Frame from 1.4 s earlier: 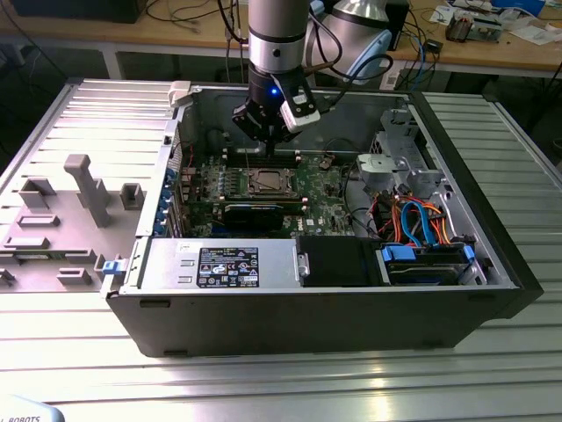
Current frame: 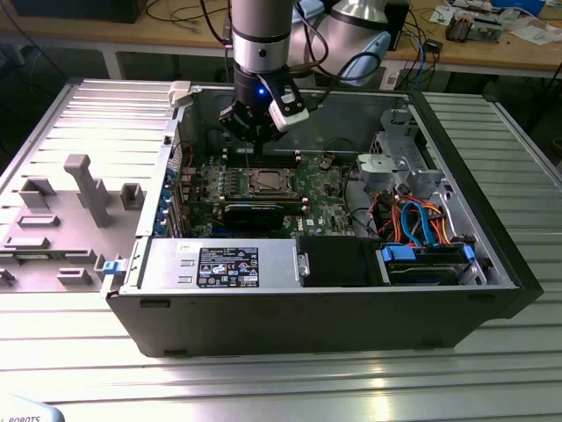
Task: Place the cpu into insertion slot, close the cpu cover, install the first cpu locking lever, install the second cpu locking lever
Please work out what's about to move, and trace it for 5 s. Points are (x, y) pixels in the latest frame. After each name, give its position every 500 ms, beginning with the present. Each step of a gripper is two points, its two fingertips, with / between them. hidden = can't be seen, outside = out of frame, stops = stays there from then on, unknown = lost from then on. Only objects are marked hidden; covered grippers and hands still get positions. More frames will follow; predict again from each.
gripper: (258, 156)/(257, 156) (253, 156)/(253, 156) (245, 156)/(245, 156) (235, 156)/(235, 156) (233, 156)/(233, 156) (232, 155)/(232, 155) (233, 153)/(232, 153) stops

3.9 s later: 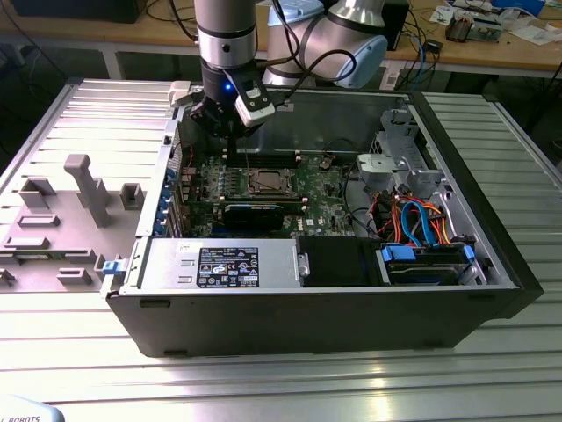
metal cpu locking lever: (246, 153) (246, 153) (246, 153) (246, 153) (247, 153) (247, 153) (251, 154) (255, 156) (259, 158) (263, 160) (264, 160)
gripper: (233, 152)/(232, 152) (233, 152)/(233, 152) (233, 151)/(233, 151) (235, 149)/(235, 149) (237, 149)/(237, 149) (241, 149)/(241, 149) (246, 149)/(246, 149) (250, 149)/(250, 149) (253, 150)/(252, 150) stops

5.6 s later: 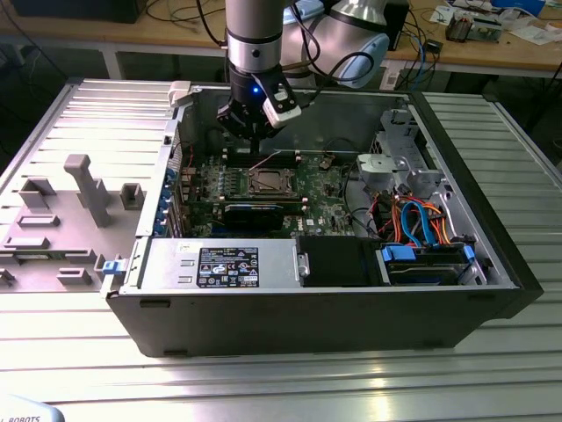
gripper: (255, 153)/(255, 153) (255, 153)/(255, 153) (255, 153)/(255, 153) (257, 153)/(256, 153) (258, 155)/(258, 155) (260, 158)/(259, 158) (261, 158)/(261, 158) (263, 158)/(262, 158) (266, 158)/(266, 158) (268, 158)/(268, 158) (270, 157)/(270, 157)

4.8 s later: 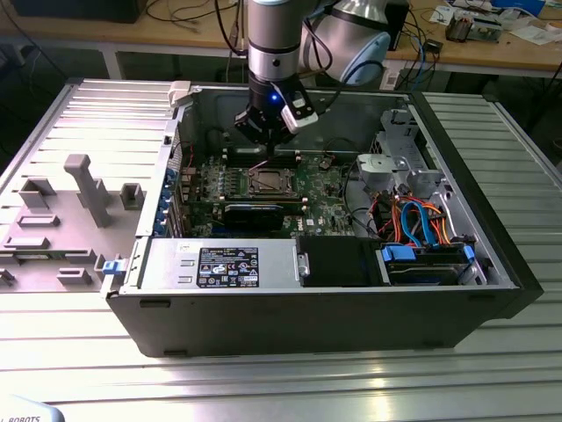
gripper: (269, 157)/(269, 157) (272, 158)/(272, 158) (273, 158)/(273, 158) (274, 159)/(274, 159) (275, 159)/(274, 159) (275, 160)/(275, 160) (276, 161)/(275, 161) (276, 163)/(276, 163) (277, 165)/(277, 165) stops

